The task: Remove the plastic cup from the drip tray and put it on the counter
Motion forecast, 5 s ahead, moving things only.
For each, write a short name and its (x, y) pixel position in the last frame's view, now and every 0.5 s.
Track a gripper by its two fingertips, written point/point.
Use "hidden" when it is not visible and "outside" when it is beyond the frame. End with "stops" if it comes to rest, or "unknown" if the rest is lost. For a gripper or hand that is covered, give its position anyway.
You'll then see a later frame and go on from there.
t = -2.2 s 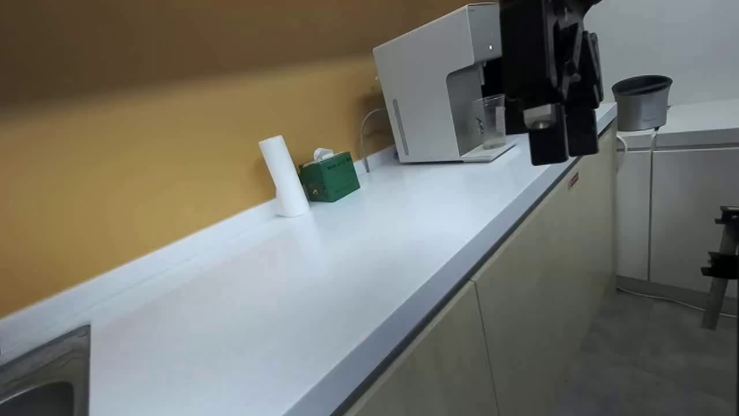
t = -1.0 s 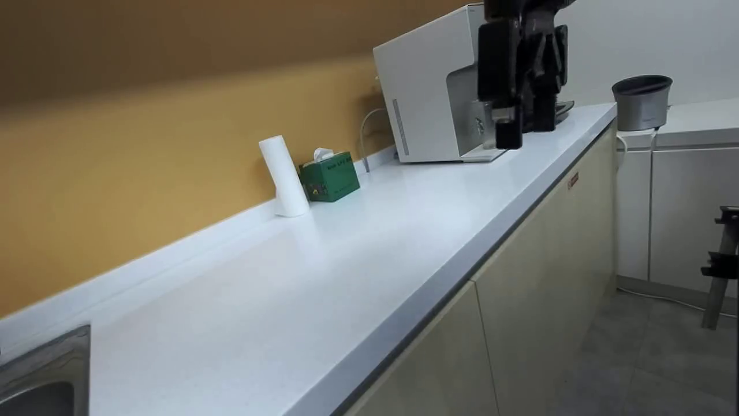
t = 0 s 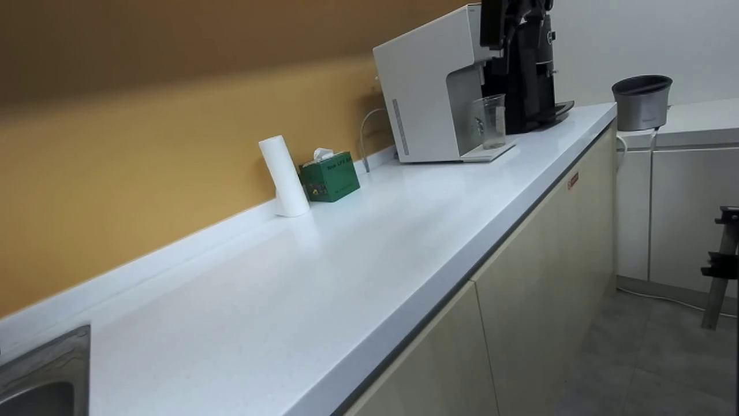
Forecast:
gripper: (528, 49)/(499, 73) (544, 56)/(514, 77) (529, 46)/(515, 58) (524, 47)/(516, 55) (513, 65)/(516, 68) (515, 76)/(529, 77) (508, 77)/(520, 80) (500, 80)/(512, 89) (509, 78)/(522, 87) (504, 86)/(522, 94) (505, 88)/(525, 98)

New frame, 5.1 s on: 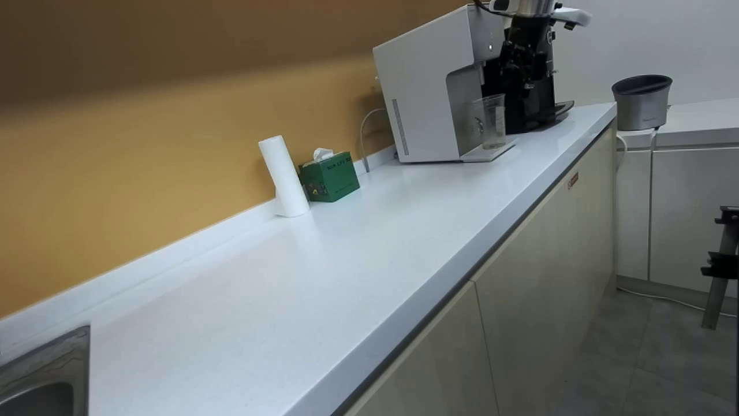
clear plastic cup: (491, 121) (491, 121) (491, 121) (491, 121) (494, 120) (496, 119) (506, 117) (526, 114) (532, 122) (518, 133) (511, 135)
gripper: (505, 88)/(524, 99) (503, 94)/(521, 107) (502, 96)/(520, 109) (500, 98)/(517, 113) (497, 104)/(513, 118) (499, 108)/(507, 115) (517, 108)/(518, 109) (543, 97)/(544, 97) (545, 101)/(547, 101) (531, 119)/(533, 119) (520, 123)/(531, 126)

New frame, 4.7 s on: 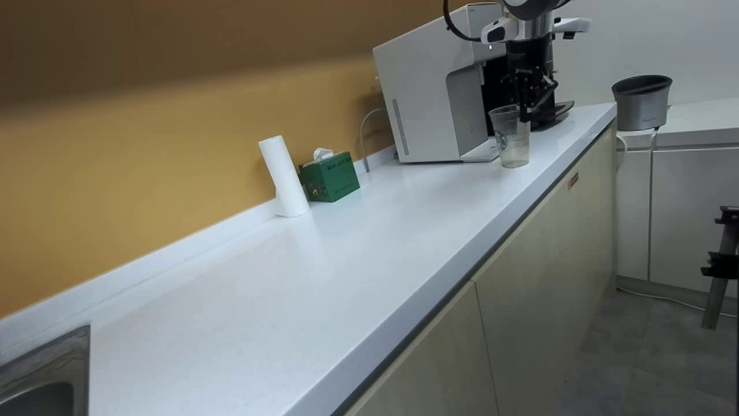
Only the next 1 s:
gripper: (526, 121)/(527, 122) (518, 121)/(535, 125) (513, 97)/(547, 102)

